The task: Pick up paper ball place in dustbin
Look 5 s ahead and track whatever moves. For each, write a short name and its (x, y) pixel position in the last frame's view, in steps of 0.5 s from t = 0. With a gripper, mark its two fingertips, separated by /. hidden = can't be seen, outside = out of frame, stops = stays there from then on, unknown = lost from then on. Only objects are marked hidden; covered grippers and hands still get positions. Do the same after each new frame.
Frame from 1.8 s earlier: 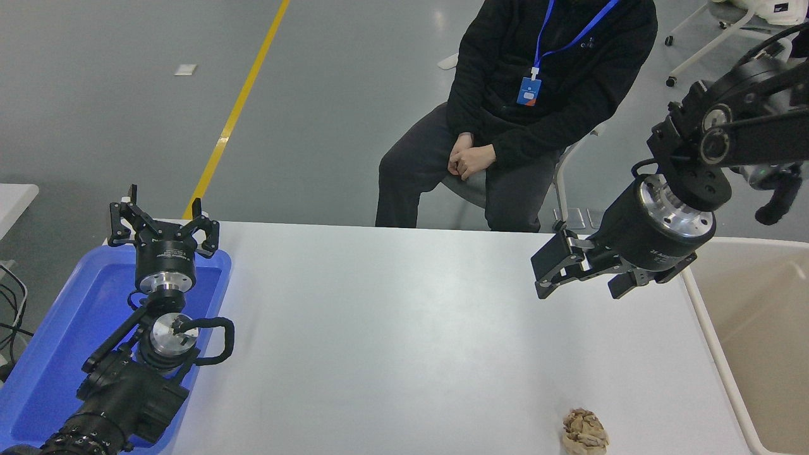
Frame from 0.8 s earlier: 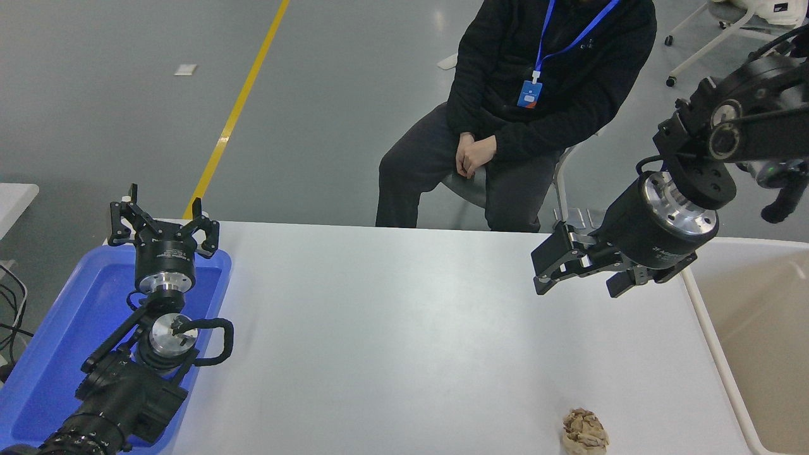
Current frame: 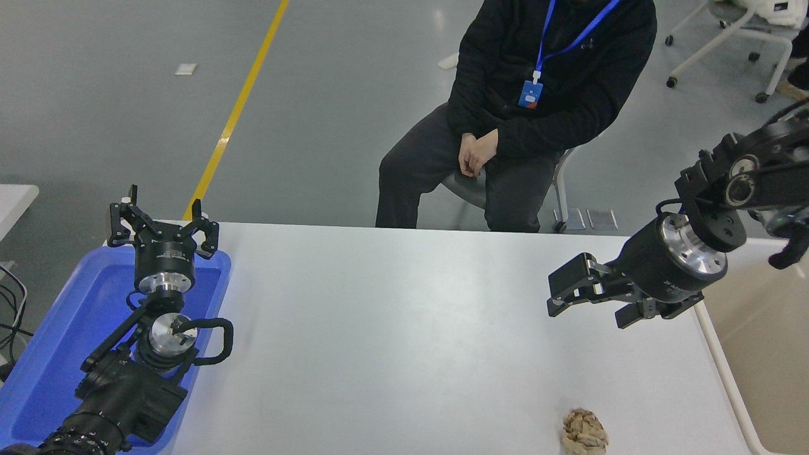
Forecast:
crumpled brown paper ball: (584, 434) (584, 434) (584, 434) (584, 434) (584, 434) (583, 434) (573, 431) (579, 414) (618, 361) (669, 293) (739, 218)
robot's right gripper: (555, 309)/(619, 320) (568, 369)/(627, 377) (576, 424)/(633, 430) (572, 429)/(626, 433) (577, 435)/(631, 439) (573, 443)/(610, 446) (580, 446)/(584, 447) (581, 441)/(581, 441) (612, 382)/(612, 382) (676, 310)/(676, 310) (737, 231)/(737, 231)

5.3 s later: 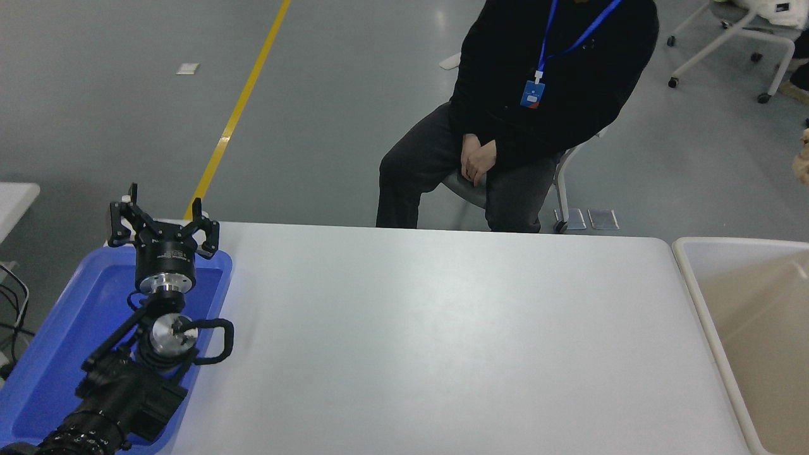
crumpled brown paper ball: (808, 159) hidden hidden hidden (802, 301) (801, 330) (804, 335) hidden hidden hidden hidden
robot's right gripper: outside outside outside outside (803, 304)/(803, 304) (801, 330)/(801, 330) outside/(797, 359) outside outside (793, 176)/(751, 219) (696, 130)/(652, 171)

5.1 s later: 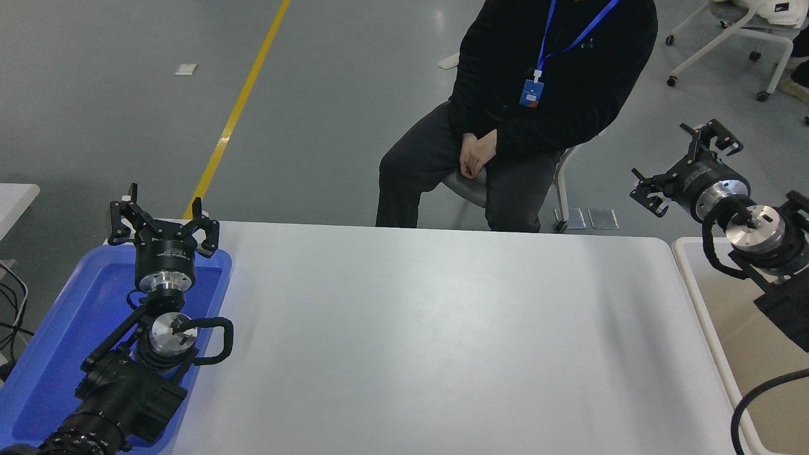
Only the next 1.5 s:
robot's right gripper: (679, 131)/(635, 171) (631, 168)/(585, 197) (616, 191)/(571, 219) (608, 200)/(567, 231)

